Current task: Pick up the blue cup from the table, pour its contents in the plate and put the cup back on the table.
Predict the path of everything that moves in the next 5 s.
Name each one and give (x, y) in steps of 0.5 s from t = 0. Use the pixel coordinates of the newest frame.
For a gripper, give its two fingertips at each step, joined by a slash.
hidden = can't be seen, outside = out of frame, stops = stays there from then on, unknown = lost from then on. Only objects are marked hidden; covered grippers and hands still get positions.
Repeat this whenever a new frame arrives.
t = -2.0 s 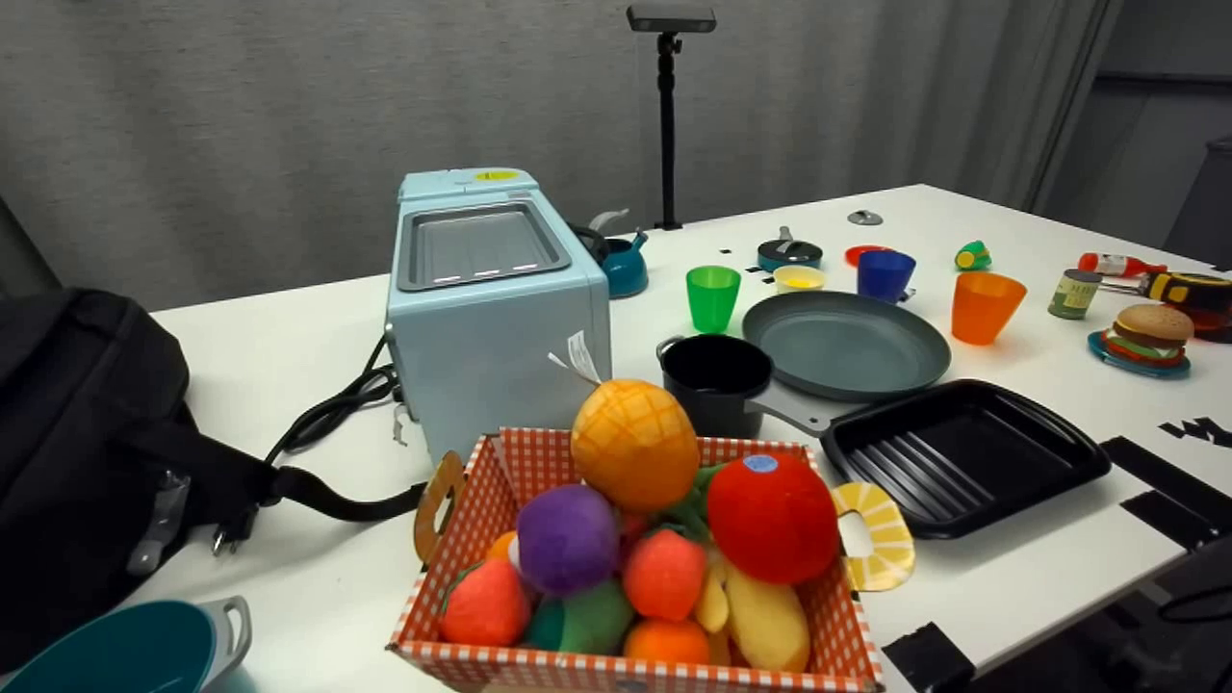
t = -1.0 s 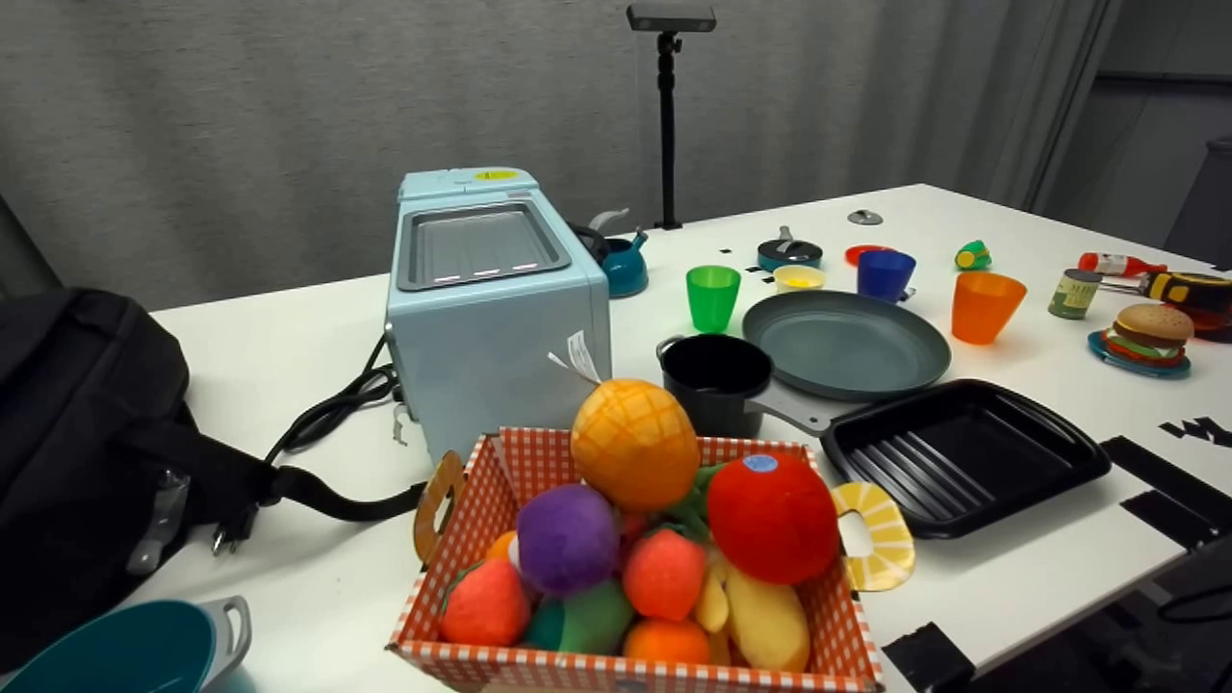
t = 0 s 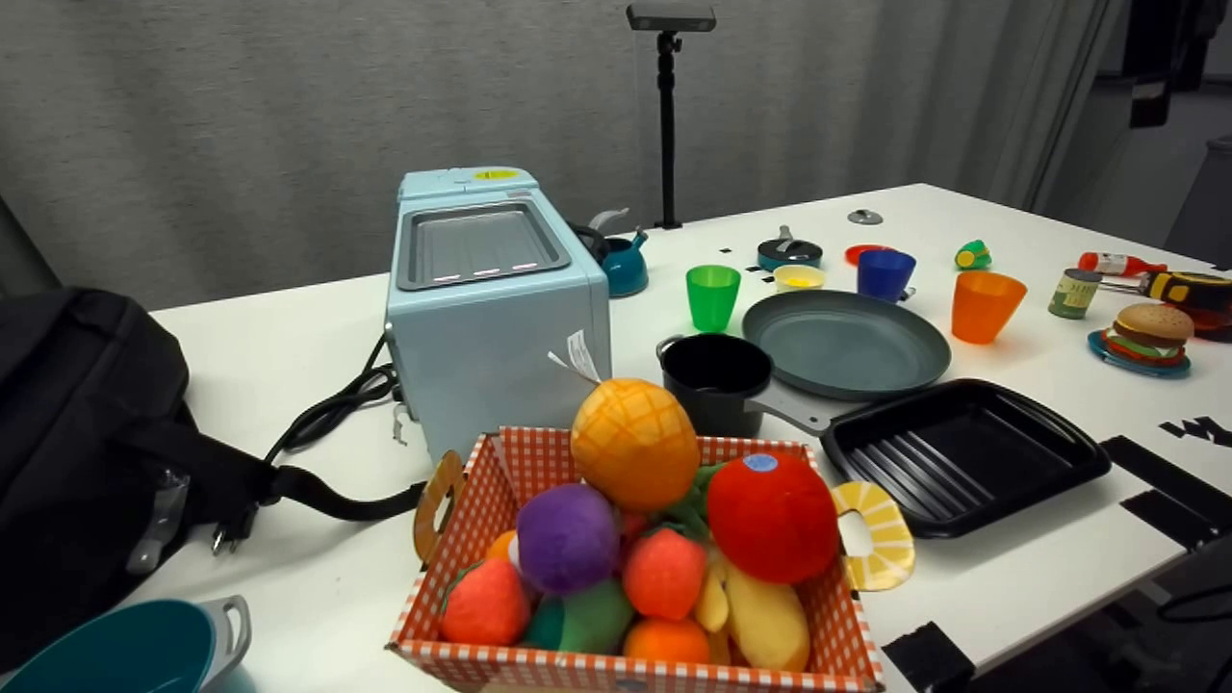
gripper: (1184, 86)/(1153, 121) (1032, 167)/(986, 196) (997, 162)/(945, 189) (998, 167)/(946, 195) (980, 213)/(920, 243) (954, 240)/(891, 265) (945, 244)/(881, 266) (930, 242)/(866, 262) (912, 251)/(848, 267) (890, 273)/(849, 282) (872, 272)/(868, 273)

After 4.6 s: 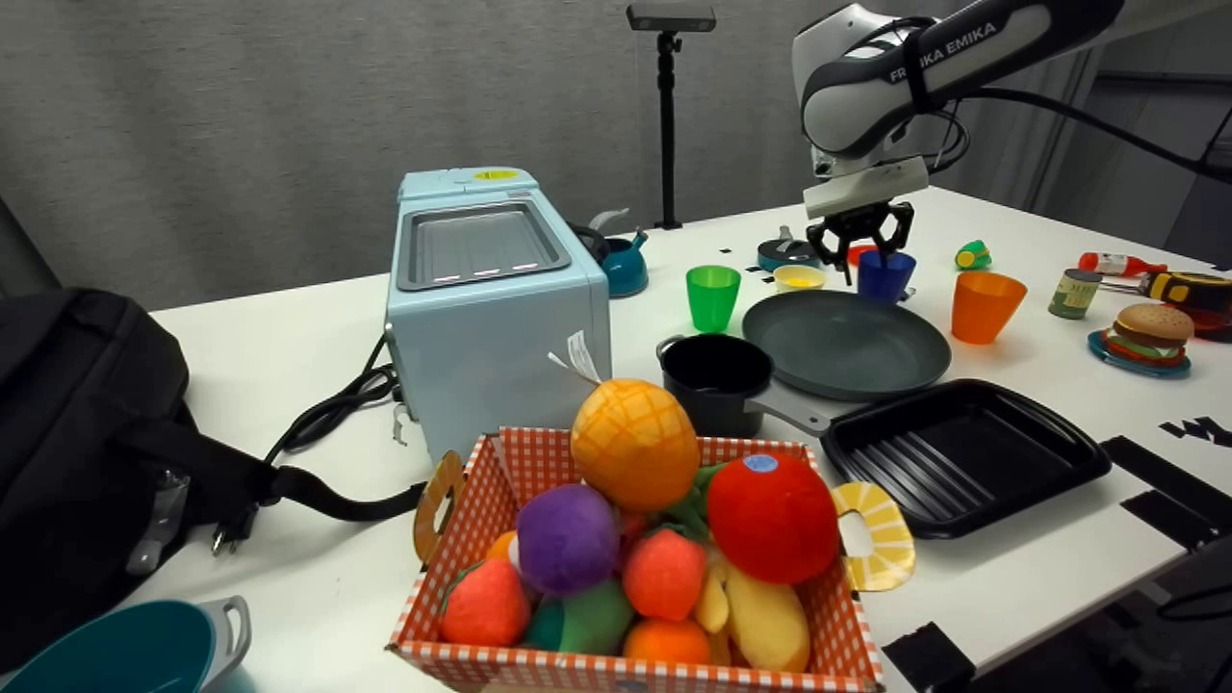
blue plastic cup: (886, 277) (893, 266) (862, 204) (834, 162) (836, 161) (869, 177) (865, 181) (851, 181) (834, 167) (809, 132) (816, 83)
gripper: (886, 275)/(852, 282) (871, 264)/(868, 265) (836, 193)/(833, 193) (802, 148)/(799, 148) (815, 151)/(812, 152) (849, 172)/(847, 173) (860, 172)/(857, 173) (846, 175)/(843, 176) (811, 173)/(809, 173) (784, 129)/(781, 129) (795, 66)/(792, 65)

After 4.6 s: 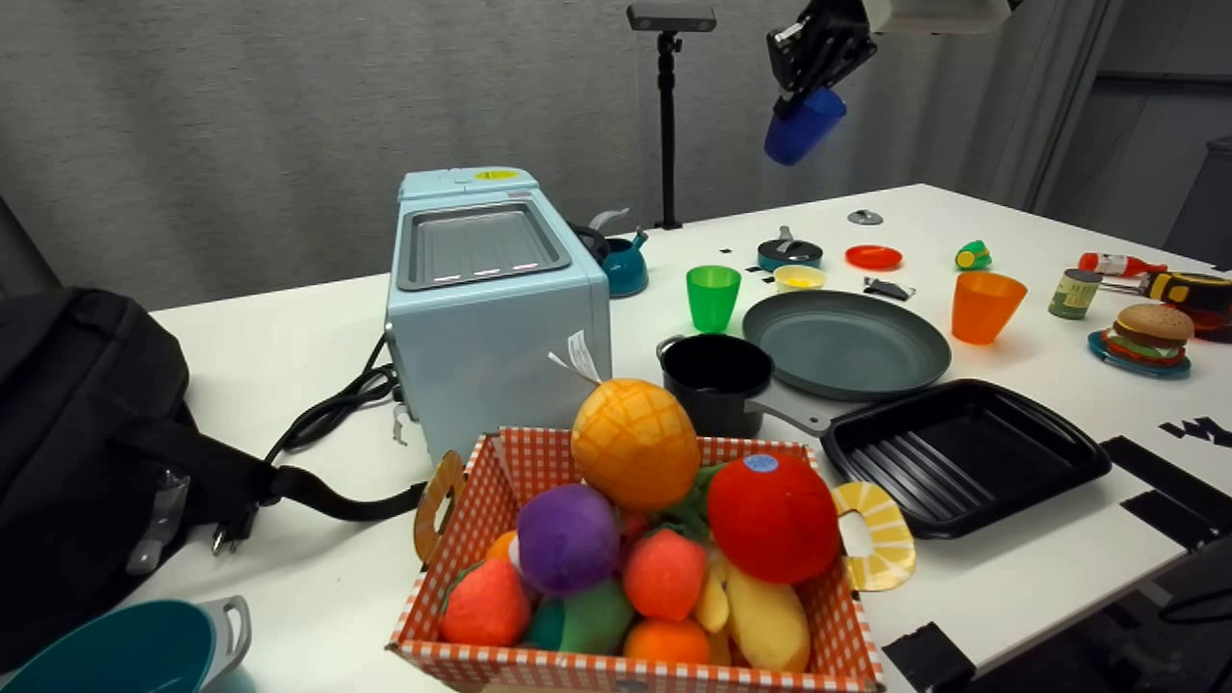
blue plastic cup: (805, 125) (818, 73) (832, 21) hidden hidden hidden hidden hidden hidden (858, 64) (868, 153)
gripper: (782, 115)/(779, 115) (802, 53)/(799, 53) outside outside outside outside outside outside outside (842, 45)/(839, 45) (853, 165)/(850, 165)

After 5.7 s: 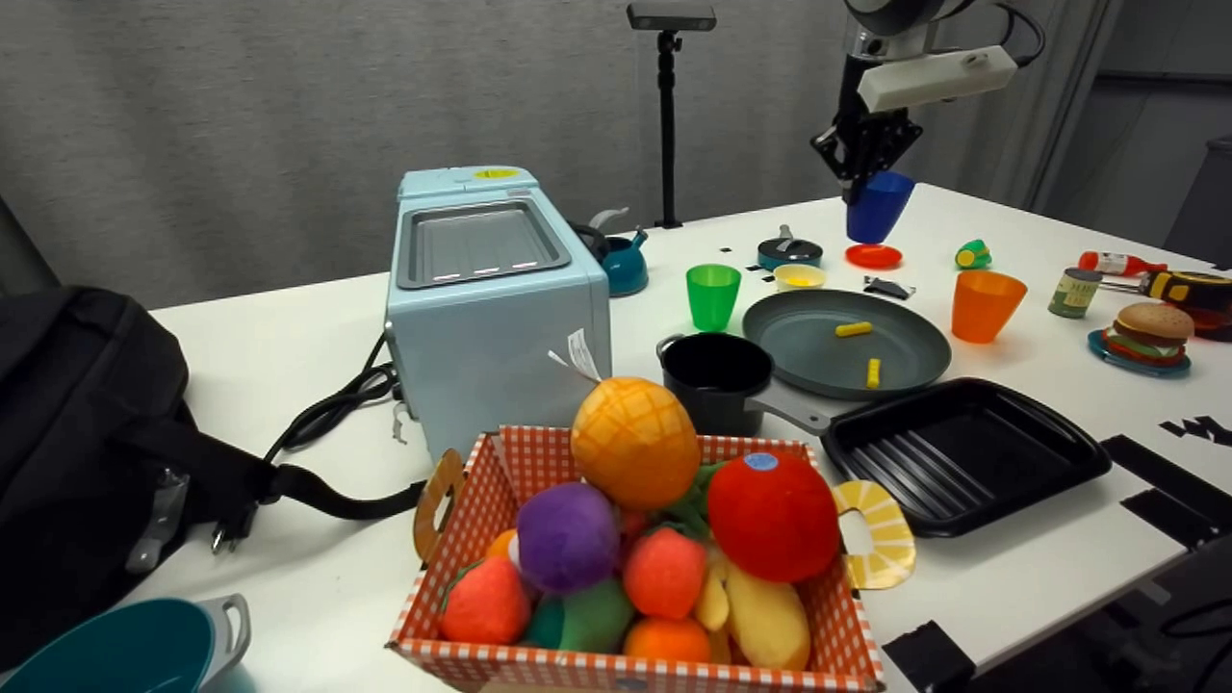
blue plastic cup: (878, 208) (878, 230) (880, 247) (882, 264) (883, 278) stops
gripper: (854, 203)/(851, 203) (853, 224)/(850, 225) (858, 246)/(855, 247) (857, 260)/(854, 261) (872, 272)/(855, 277) (882, 249)/(831, 262) (879, 181)/(817, 192) (867, 122)/(802, 126) (885, 106)/(821, 108) (946, 112)/(886, 116) (967, 111)/(908, 115)

